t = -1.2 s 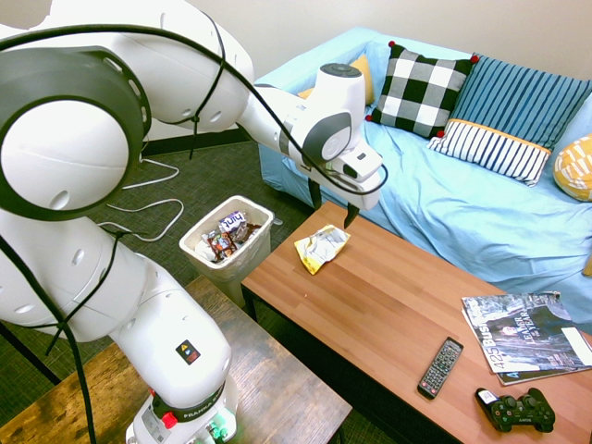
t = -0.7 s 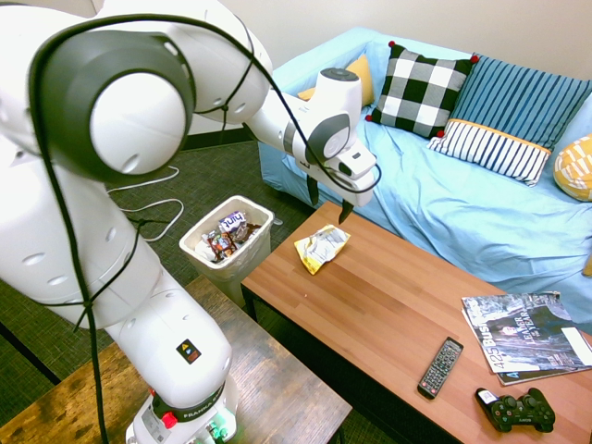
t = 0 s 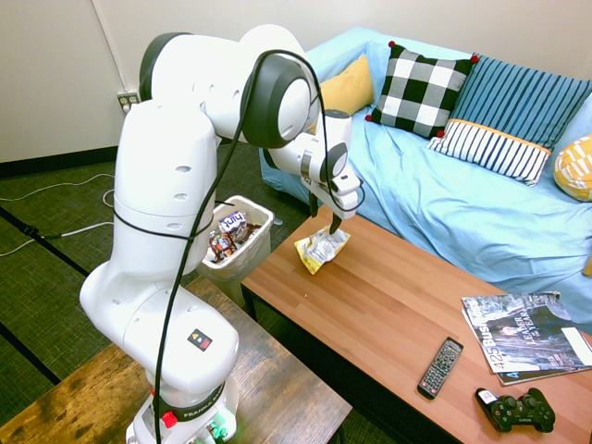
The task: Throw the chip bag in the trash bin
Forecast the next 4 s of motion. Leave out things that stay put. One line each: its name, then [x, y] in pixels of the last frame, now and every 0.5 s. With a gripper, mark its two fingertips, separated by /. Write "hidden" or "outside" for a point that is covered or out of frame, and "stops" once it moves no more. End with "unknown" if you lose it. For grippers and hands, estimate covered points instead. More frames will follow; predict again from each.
yellow and white chip bag: [322, 248] [322, 248] [322, 248] [323, 249] [316, 243] [293, 225] [270, 207] [254, 200] [246, 205]
gripper: [332, 231]/[315, 215] [334, 240]/[319, 226] [334, 240]/[319, 226] [333, 239]/[322, 228] [330, 236]/[324, 230] [327, 223]/[327, 222] [282, 185]/[282, 185] [242, 192]/[242, 192] [237, 196]/[237, 196]

